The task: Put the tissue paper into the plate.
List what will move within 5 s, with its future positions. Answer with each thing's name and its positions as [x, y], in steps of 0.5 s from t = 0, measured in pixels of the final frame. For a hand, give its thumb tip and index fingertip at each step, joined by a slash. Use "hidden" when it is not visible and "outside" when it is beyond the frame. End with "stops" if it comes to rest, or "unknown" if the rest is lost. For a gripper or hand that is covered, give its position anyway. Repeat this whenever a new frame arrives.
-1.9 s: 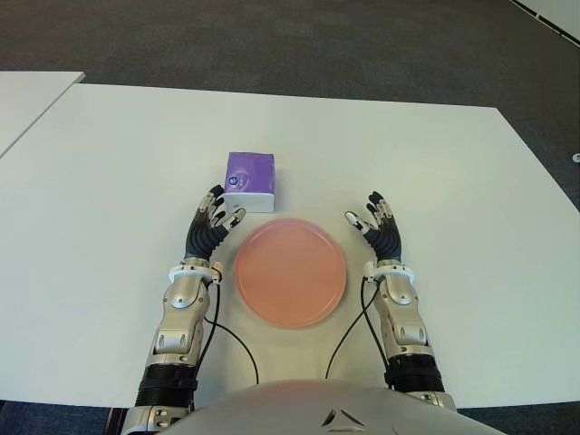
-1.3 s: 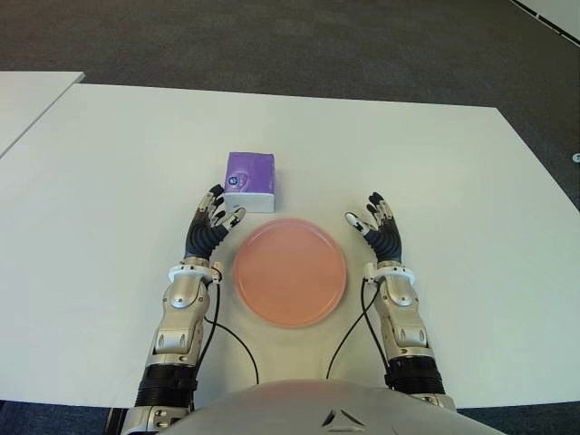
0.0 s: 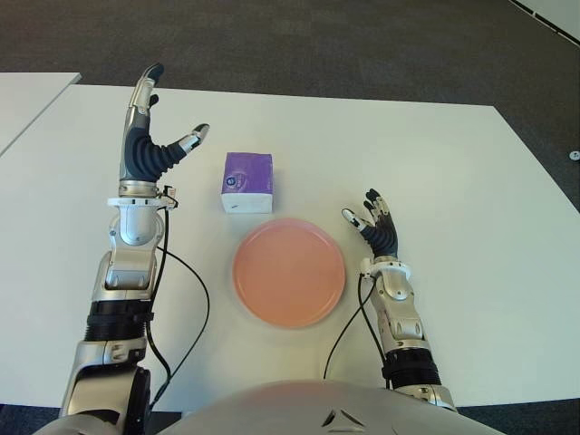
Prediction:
left robot hand: [207, 126]/[160, 65] [230, 140]/[206, 78] [254, 153]/[252, 91] [260, 180]/[271, 128] [254, 201]/[268, 161] [251, 199]/[261, 161] [252, 197]/[260, 159] [253, 198]/[262, 160] [256, 204]/[264, 166] [259, 210]/[266, 171] [261, 211]/[267, 172]

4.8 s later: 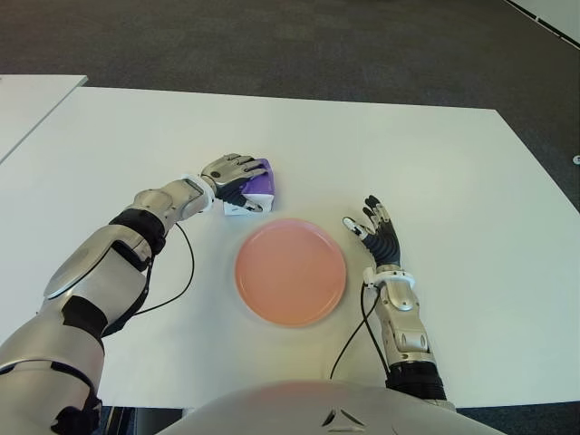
purple tissue pack: [249, 187] [249, 187] [249, 187] [248, 187] [245, 184] [241, 188] [240, 190] [240, 191] [240, 190] [245, 166] [258, 119]
left robot hand: [261, 210]/[267, 172] [260, 211]/[267, 172] [259, 213]/[267, 172] [258, 214]/[267, 172] [255, 215]/[263, 169] [254, 213]/[257, 173] [256, 212]/[251, 177] [259, 209]/[249, 176] [262, 201]/[249, 169] [267, 165]/[248, 138] [280, 111]/[259, 79]

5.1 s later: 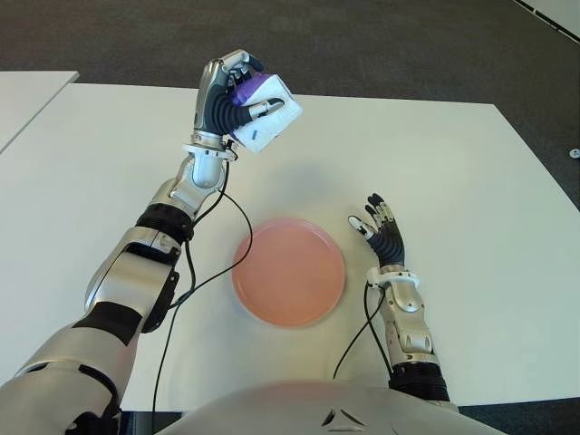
purple tissue pack: [261, 111] [270, 116] [278, 162] [280, 208] [268, 242] [264, 253] [266, 256] [270, 259] [276, 258] [281, 258] [287, 255]
left robot hand: [283, 102]/[261, 69] [293, 115]/[276, 70] [302, 173]/[299, 127] [305, 230]/[314, 184] [289, 266]/[304, 226] [283, 276]/[298, 237] [285, 279]/[299, 240] [290, 283]/[304, 242] [296, 283]/[310, 241] [301, 283]/[316, 240] [306, 281]/[320, 239]

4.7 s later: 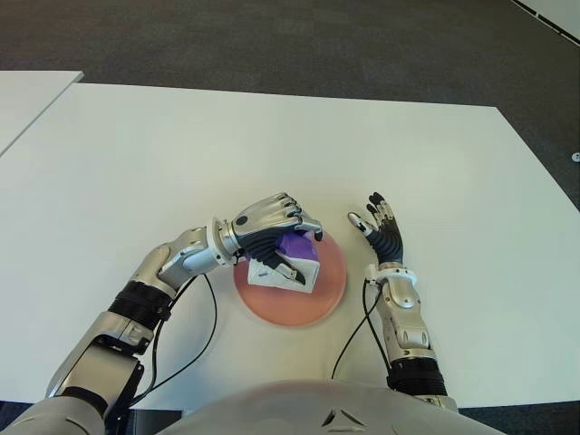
purple tissue pack: [284, 257] [289, 254] [294, 251] [293, 249] stops
left robot hand: [304, 283]/[318, 239] [308, 279]/[321, 238] [313, 276]/[324, 237] [309, 279]/[329, 236] [304, 283]/[336, 236] [299, 287]/[342, 236] [293, 288]/[334, 235] [289, 281]/[331, 219] [247, 168]/[268, 82] [200, 142]/[194, 80] [214, 163]/[199, 111]

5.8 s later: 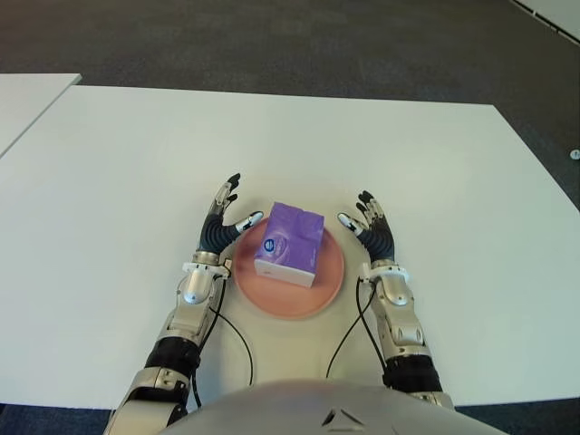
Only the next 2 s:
left robot hand: [262, 214]/[238, 175] [260, 215]/[235, 178] [259, 216]/[232, 182] [251, 215]/[223, 183] [239, 211]/[209, 182]

